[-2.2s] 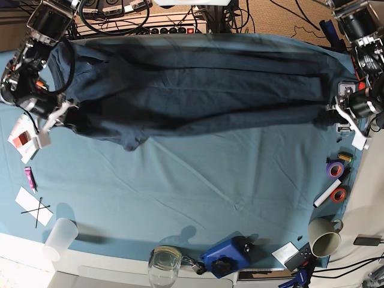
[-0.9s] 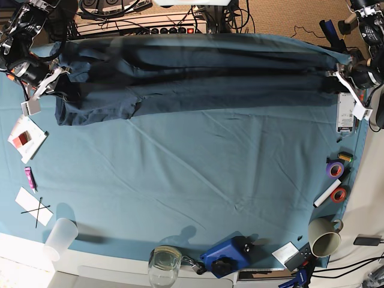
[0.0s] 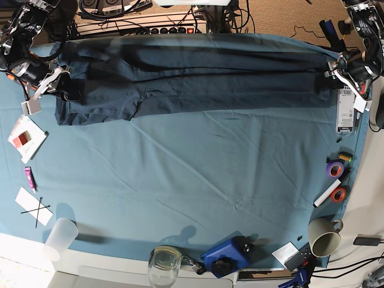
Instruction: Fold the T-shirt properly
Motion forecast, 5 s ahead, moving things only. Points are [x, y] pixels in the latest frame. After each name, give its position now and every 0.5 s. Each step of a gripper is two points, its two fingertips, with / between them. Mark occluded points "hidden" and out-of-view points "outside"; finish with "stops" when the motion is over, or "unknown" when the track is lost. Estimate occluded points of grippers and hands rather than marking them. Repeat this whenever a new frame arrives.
dark blue T-shirt: [187, 81] [186, 81] [177, 81] [167, 81] [155, 82] [148, 82] stops
robot's left gripper: [326, 85]/[317, 87] [319, 84]/[317, 84] [313, 94]/[311, 93] [265, 89]/[263, 87] [202, 91]/[200, 89] [175, 96]/[173, 94] [176, 103]/[162, 89] [205, 94]/[199, 89] [231, 95]/[224, 92] [229, 92]/[222, 88] [229, 92]/[222, 88]
robot's right gripper: [81, 92]/[77, 93] [81, 92]/[77, 93] [81, 92]/[77, 93] [81, 92]/[77, 93] [81, 92]/[77, 93] [81, 92]/[77, 93] [81, 92]/[77, 93] [79, 96]/[75, 97] [81, 92]/[69, 96] [61, 83]/[50, 81] [78, 84]/[71, 82]

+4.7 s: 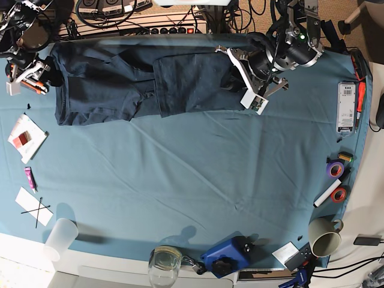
dark blue T-shirt: [148, 82] [150, 82] [150, 82] [151, 82] [153, 82] [129, 90] [100, 100] [110, 101] [127, 100] [134, 99] [136, 98]
robot's left gripper: [229, 92]/[222, 88] [229, 92]/[222, 88] [229, 92]/[222, 88] [229, 95]/[222, 91] [229, 95]/[222, 91] [230, 95]/[223, 92] [269, 104]/[262, 103] [293, 108]/[287, 108] [296, 108]/[289, 107] [294, 108]/[287, 107] [295, 105]/[288, 103]
robot's right gripper: [66, 79]/[57, 76] [87, 86]/[81, 84] [88, 88]/[83, 86] [92, 89]/[87, 88] [106, 85]/[105, 85] [60, 117]/[58, 117] [46, 113]/[43, 113] [82, 117]/[80, 118] [119, 109]/[117, 111] [147, 101]/[140, 107] [164, 119]/[158, 127]

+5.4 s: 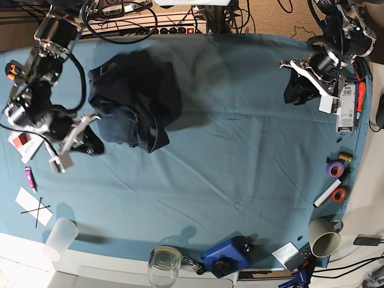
dark blue T-shirt: [136, 98] [137, 97] [141, 94] [145, 91] stops
robot's left gripper: [295, 105]/[288, 103] [295, 105]/[288, 104] [295, 106]/[288, 105] [295, 106]/[288, 105] [295, 106]/[288, 105] [304, 113]/[298, 112] [318, 105]/[317, 105] [335, 71]/[335, 71] [332, 26]/[331, 25] outside outside
robot's right gripper: [104, 145]/[103, 145] [123, 101]/[123, 101] [168, 87]/[168, 87] [140, 109]/[140, 109] [142, 102]/[142, 102] [122, 125]/[122, 125] [111, 119]/[111, 119] [92, 73]/[92, 73] [98, 5]/[98, 5] outside outside

